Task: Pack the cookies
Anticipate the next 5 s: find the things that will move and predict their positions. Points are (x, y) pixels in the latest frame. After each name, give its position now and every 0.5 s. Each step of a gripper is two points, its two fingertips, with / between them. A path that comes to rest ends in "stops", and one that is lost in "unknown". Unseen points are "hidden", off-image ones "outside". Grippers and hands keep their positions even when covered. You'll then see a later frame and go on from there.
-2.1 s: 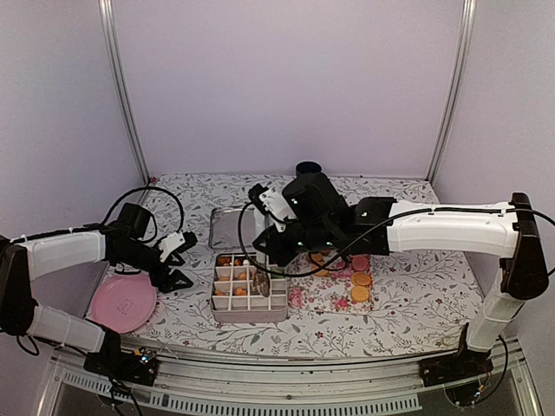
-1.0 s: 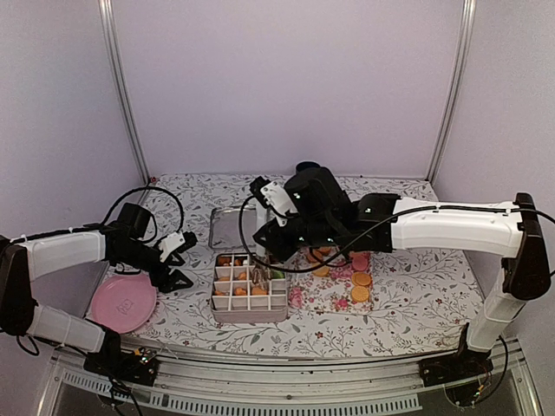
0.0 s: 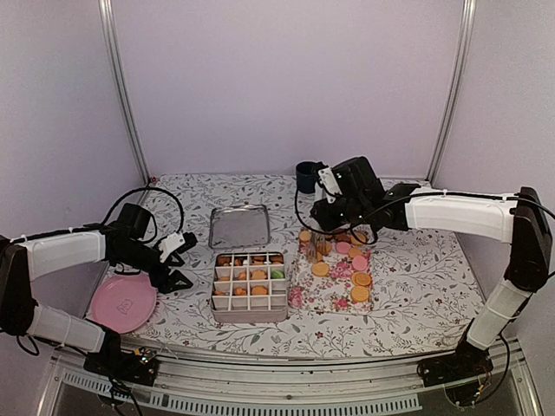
metal tongs with white handle: (317, 226) (316, 229) (316, 232) (314, 233) (312, 232) (312, 231) (313, 228) (314, 231) (313, 231) (309, 231) (286, 244)
round orange cookie: (315, 257) (315, 257) (315, 257) (315, 257) (315, 257) (315, 257) (315, 257) (315, 257) (315, 257) (309, 259) (284, 274)
robot's right gripper: (312, 213)/(323, 208) (308, 215)/(319, 211) (309, 221)/(317, 217) (313, 221)/(324, 217) (309, 218)/(321, 214) (310, 219)/(322, 215) (312, 215)/(325, 211) (313, 220)/(325, 216) (312, 218)/(321, 215) (313, 215)/(322, 212) (280, 229)/(290, 224)

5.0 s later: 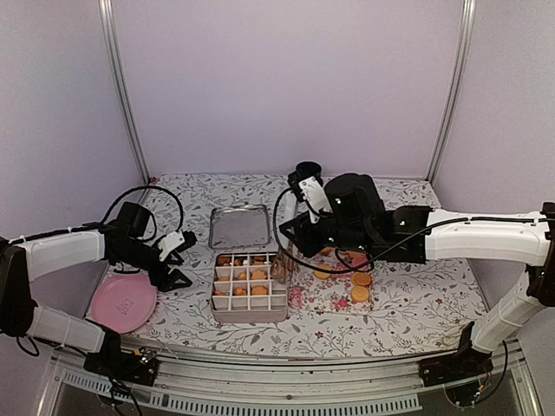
metal tongs with white handle: (286, 244) (278, 252) (277, 253) (277, 252) (277, 240) (274, 245) (276, 245) (279, 245) (272, 241) (275, 247) (318, 243)
round orange cookie: (284, 274) (279, 283) (278, 285) (278, 286) (276, 286) stops
robot's right gripper: (282, 227)/(292, 221) (273, 237)/(283, 231) (273, 237)/(285, 230) (272, 237)/(284, 229) (273, 226)/(284, 219) (268, 232)/(277, 224) (268, 236)/(273, 229) (275, 235)/(280, 229) (262, 226)/(267, 221) (262, 238)/(266, 234) (299, 213)/(309, 205)

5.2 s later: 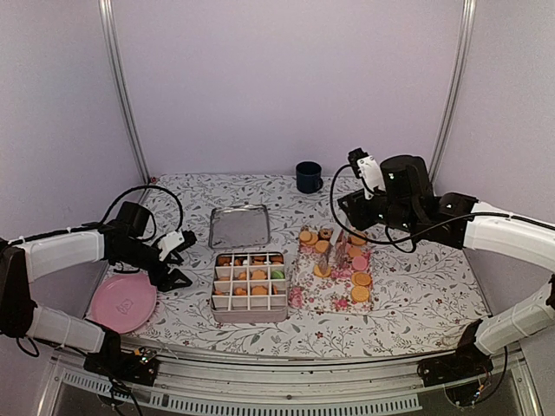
metal tongs with white handle: (339, 241) (349, 240) (350, 238) (350, 237) (355, 239) (358, 229) (312, 191) (265, 161) (242, 156) (229, 158) (235, 177)
robot's left gripper: (182, 262)/(190, 284) (182, 261)/(190, 283) (182, 258)/(191, 280) (178, 249)/(191, 275) (176, 246)/(190, 272) (179, 236)/(193, 261) (202, 204)/(208, 226) (239, 199)/(227, 206) (238, 204)/(225, 205) (232, 205)/(231, 205) (234, 209)/(234, 209)
robot's right gripper: (338, 202)/(353, 196) (355, 207)/(365, 204) (362, 218)/(374, 217) (354, 225)/(363, 225) (356, 236)/(361, 235) (361, 232)/(361, 232) (323, 170)/(324, 170) (258, 157)/(259, 157) (247, 154)/(247, 154) (231, 154)/(232, 154) (243, 169)/(266, 158)

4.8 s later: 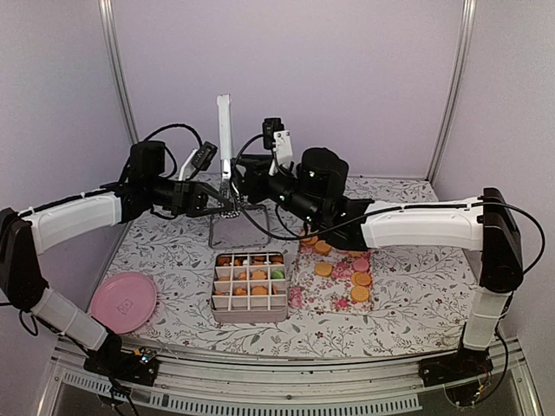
metal tongs with white handle: (226, 160) (245, 197) (257, 227) (257, 230) (257, 230) (258, 229) (274, 224) (311, 217) (343, 230) (367, 241) (365, 242)
robot's left gripper: (232, 205)/(232, 205) (236, 245)/(236, 245) (234, 270)/(234, 270) (233, 275)/(233, 275) (232, 275)/(232, 275) (233, 272)/(233, 272) (236, 263)/(231, 279) (216, 226)/(218, 253) (199, 223)/(208, 246) stops
robot's right gripper: (228, 162)/(241, 159) (265, 178)/(282, 158) (266, 208)/(273, 183) (261, 223)/(260, 209) (258, 221)/(259, 212) (257, 224)/(258, 214) (260, 219)/(261, 215) (319, 203)/(323, 199) (359, 217)/(365, 214) (364, 228)/(374, 225) (362, 227)/(373, 223)

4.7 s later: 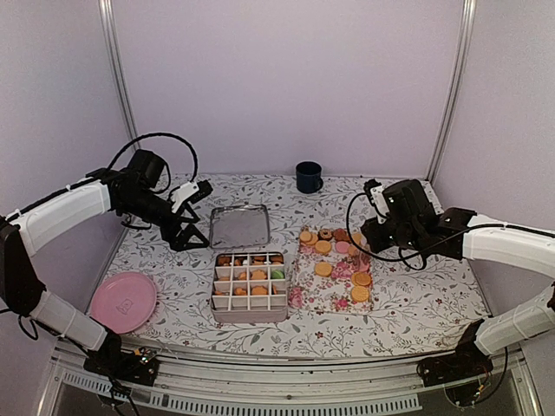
metal tongs with white handle: (366, 242) (365, 243) (364, 243) (364, 243) (364, 243) (365, 243) (365, 243) (366, 243) (365, 243) (344, 241) (293, 246)
round pink cookie: (361, 264) (361, 264) (361, 264) (361, 264) (361, 264) (361, 264) (362, 264) (361, 265) (359, 265) (339, 264) (289, 271)
robot's left gripper: (198, 221)/(208, 244) (198, 219)/(208, 243) (198, 219)/(208, 242) (198, 219)/(208, 242) (198, 219)/(208, 242) (197, 218)/(208, 241) (197, 218)/(207, 241) (197, 218)/(207, 241) (197, 218)/(207, 241) (194, 218)/(205, 241) (180, 234)/(193, 254)
robot's right gripper: (363, 229)/(373, 225) (362, 228)/(374, 224) (360, 231)/(374, 226) (361, 232)/(372, 228) (360, 231)/(368, 228) (358, 230)/(371, 225) (361, 228)/(375, 223) (362, 229)/(373, 226) (363, 229)/(373, 225) (356, 221)/(365, 216) (286, 233)/(296, 225)

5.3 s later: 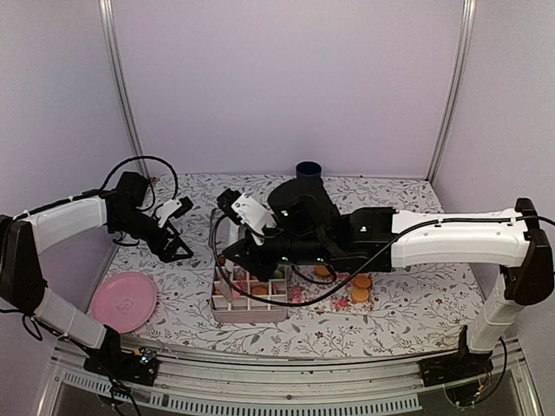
metal tongs with white handle: (230, 260) (222, 270) (217, 278) (240, 261) (266, 244) (306, 234) (347, 223) (350, 222) (348, 223) stops
round pink cookie: (226, 292) (221, 300) (219, 307) stops
robot's left gripper: (178, 236)/(191, 255) (179, 238)/(192, 257) (179, 238)/(192, 257) (180, 238)/(192, 257) (181, 238)/(194, 256) (182, 235)/(194, 253) (182, 236)/(194, 253) (181, 236)/(193, 254) (178, 234)/(192, 253) (174, 228)/(189, 247) (173, 224)/(188, 245)
robot's right gripper: (226, 252)/(234, 242) (211, 267)/(218, 257) (207, 268)/(217, 253) (223, 239)/(230, 231) (259, 217)/(264, 212) (343, 194)/(351, 191) (346, 194)/(354, 192) (343, 193)/(353, 189) (338, 193)/(347, 190) (332, 197)/(340, 193) (327, 198)/(334, 193)

